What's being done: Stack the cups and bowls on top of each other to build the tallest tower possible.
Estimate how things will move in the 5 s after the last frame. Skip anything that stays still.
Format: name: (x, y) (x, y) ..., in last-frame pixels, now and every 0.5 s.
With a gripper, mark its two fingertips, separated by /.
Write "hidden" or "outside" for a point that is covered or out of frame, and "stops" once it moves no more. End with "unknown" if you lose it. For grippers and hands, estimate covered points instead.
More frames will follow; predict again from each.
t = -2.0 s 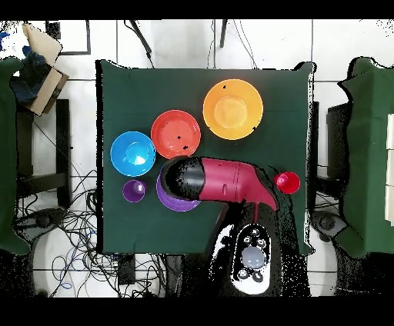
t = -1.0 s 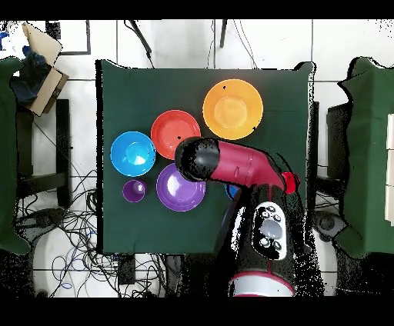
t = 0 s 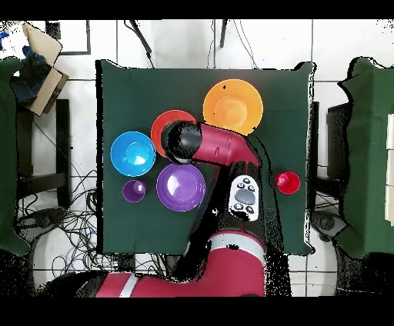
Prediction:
large red bowl: (176, 135) (176, 135) (176, 135) (176, 135) (176, 135) (174, 132) (168, 124) (162, 117) stops
gripper: (188, 140)/(198, 146) (182, 120)/(192, 126) (169, 110)/(179, 117) (166, 114)/(176, 121) (166, 120)/(176, 126) (159, 121)/(168, 127) (150, 119)/(160, 126) (143, 119)/(152, 126) (140, 117)/(149, 124) (139, 113)/(148, 120) (138, 111)/(148, 118)

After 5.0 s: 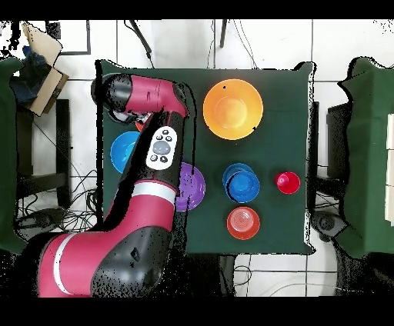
large red bowl: (159, 115) (159, 115) (159, 115) (160, 115) (161, 117) (163, 118) (167, 119) (170, 120) (181, 128) (192, 150) (216, 178)
gripper: (138, 111)/(148, 118) (137, 99)/(147, 106) (135, 97)/(145, 103) (139, 98)/(149, 104) (140, 102)/(149, 107) (141, 106)/(150, 111) (147, 108)/(147, 108) (149, 105)/(149, 105) (165, 113)/(165, 113) (182, 135)/(182, 135) (199, 156)/(199, 156)

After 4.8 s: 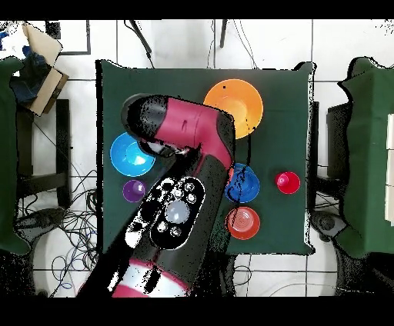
large red bowl: (204, 168) (233, 193) (258, 202) (260, 204) (249, 205) (245, 207) (249, 207) stops
gripper: (192, 150)/(192, 150) (223, 166)/(223, 166) (252, 179)/(252, 179) (247, 184)/(247, 184) (232, 185)/(232, 185) (228, 187)/(228, 187) (234, 190)/(234, 190) (237, 190)/(237, 190) (234, 189)/(234, 189) stops

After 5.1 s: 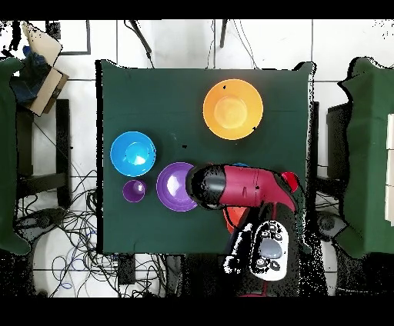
large red bowl: (250, 205) (247, 203) (247, 203) (247, 203) (247, 203) (247, 202) (248, 201) (249, 199) (249, 197) (247, 195) (247, 194)
gripper: (232, 188)/(232, 188) (230, 186)/(230, 186) (230, 186)/(230, 186) (230, 186)/(230, 186) (230, 186)/(230, 186) (230, 185)/(230, 185) (231, 182)/(231, 182) (232, 180)/(232, 180) (231, 177)/(231, 177) stops

